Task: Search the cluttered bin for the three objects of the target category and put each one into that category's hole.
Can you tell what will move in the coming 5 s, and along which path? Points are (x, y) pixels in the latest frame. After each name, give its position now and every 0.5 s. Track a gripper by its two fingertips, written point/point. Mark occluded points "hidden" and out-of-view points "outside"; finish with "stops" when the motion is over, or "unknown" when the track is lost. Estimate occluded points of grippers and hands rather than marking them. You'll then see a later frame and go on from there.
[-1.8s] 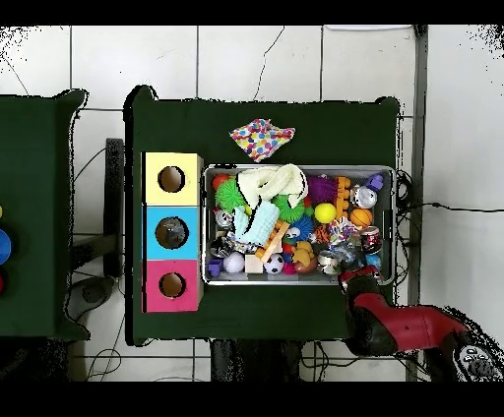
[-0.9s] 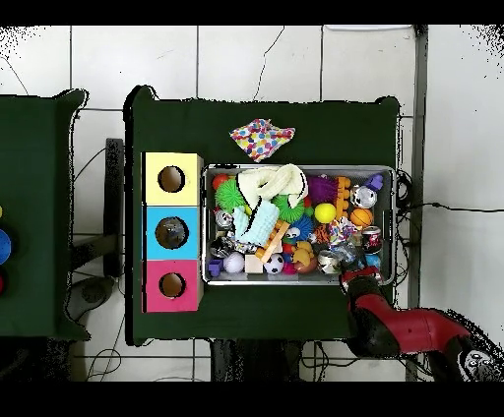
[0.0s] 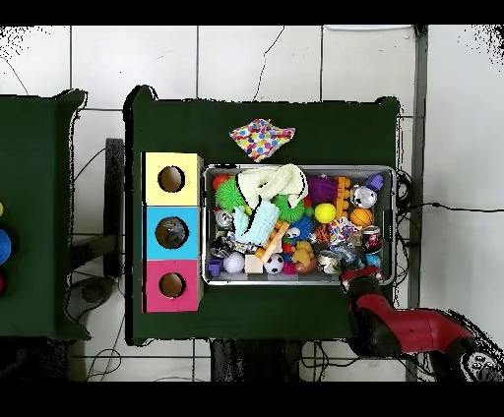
tan toy bear: (303, 253) (303, 253) (303, 253) (303, 253) (303, 253) (303, 253) (304, 253) (304, 253) (303, 253) (299, 250) (295, 246)
gripper: (349, 257)/(363, 253) (345, 250)/(359, 247) (347, 247)/(352, 246) (347, 249)/(350, 248) (342, 268)/(342, 268) (340, 268)/(340, 268) (331, 270)/(331, 270) (320, 267)/(320, 267) (323, 264)/(323, 264) (318, 260)/(318, 260) (311, 262)/(311, 262)

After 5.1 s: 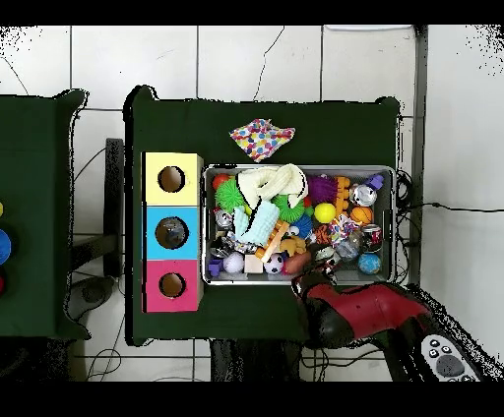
small brown football: (297, 263) (306, 263) (311, 265) stops
tan toy bear: (294, 245) (300, 251) (304, 253) stops
gripper: (310, 263)/(310, 263) (315, 263)/(315, 263) (329, 261)/(329, 261) (333, 242)/(333, 242) (329, 234)/(337, 232) (330, 232)/(344, 228) (344, 232)/(358, 229) (355, 223)/(370, 220) (351, 219)/(366, 216) (354, 221)/(368, 218) (368, 227)/(383, 224)

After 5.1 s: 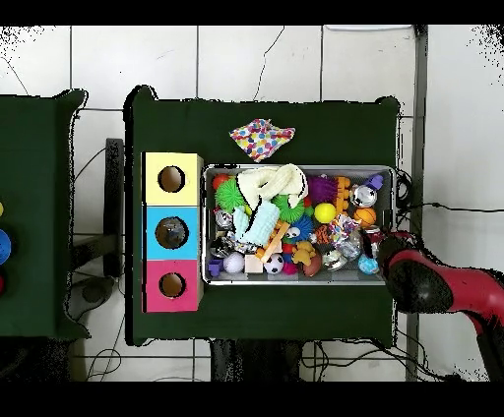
gripper: (370, 228)/(385, 225) (370, 238)/(386, 234) (349, 243)/(363, 237) (334, 247)/(348, 240) (331, 254)/(344, 248) (333, 253)/(347, 247) (343, 247)/(357, 242) (346, 243)/(362, 238) (339, 240)/(354, 235) (335, 237)/(349, 233) (337, 231)/(352, 227)

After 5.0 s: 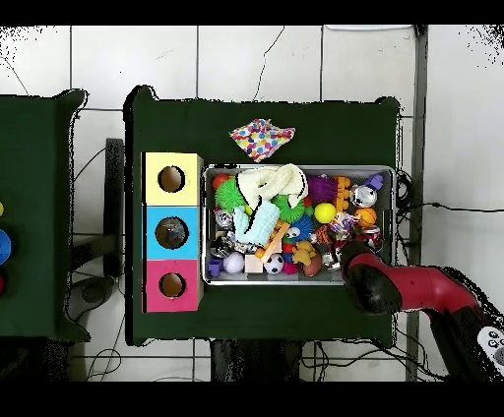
gripper: (337, 231)/(352, 227) (342, 224)/(356, 218) (357, 222)/(373, 217) (367, 233)/(382, 228) (369, 242)/(384, 238) (372, 251)/(387, 247) (356, 265)/(371, 260) (350, 273)/(365, 269) (349, 273)/(363, 269) (349, 270)/(363, 266) (346, 261)/(360, 257)

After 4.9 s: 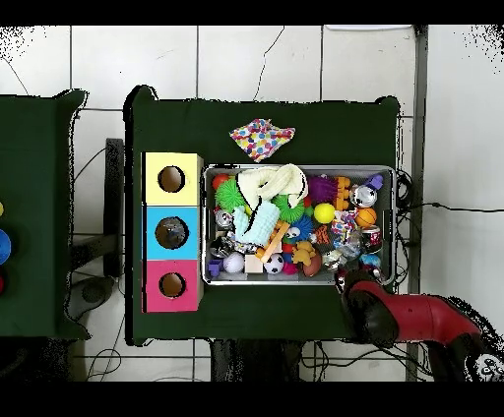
gripper: (346, 263)/(361, 258) (341, 254)/(356, 249) (339, 252)/(354, 248) (333, 256)/(348, 251) (329, 253)/(343, 248) (332, 250)/(346, 245) (341, 244)/(355, 239) (348, 240)/(363, 236) stops

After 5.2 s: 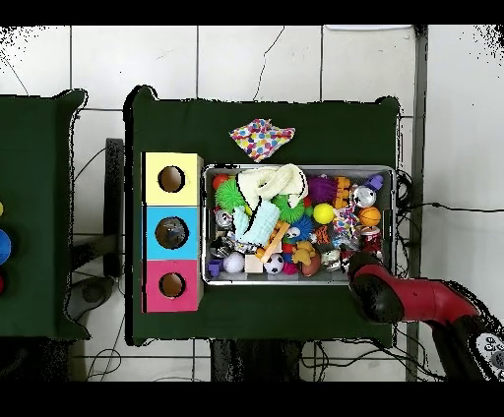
crumpled clear plastic bottle: (346, 239) (346, 240) (346, 240) (345, 241) (337, 247) (331, 252) stops
crumpled polka-dot wrapper: (346, 220) (346, 220) (346, 220) (345, 220) (341, 228) (338, 237) stops
gripper: (348, 243)/(362, 239) (348, 242)/(361, 239) (354, 241)/(362, 239) (353, 241)/(361, 239) (340, 246)/(340, 246) (326, 253)/(326, 253) (334, 264)/(334, 264) (331, 266)/(331, 266) (323, 268)/(323, 268) (321, 281)/(330, 279) (322, 287)/(337, 283)

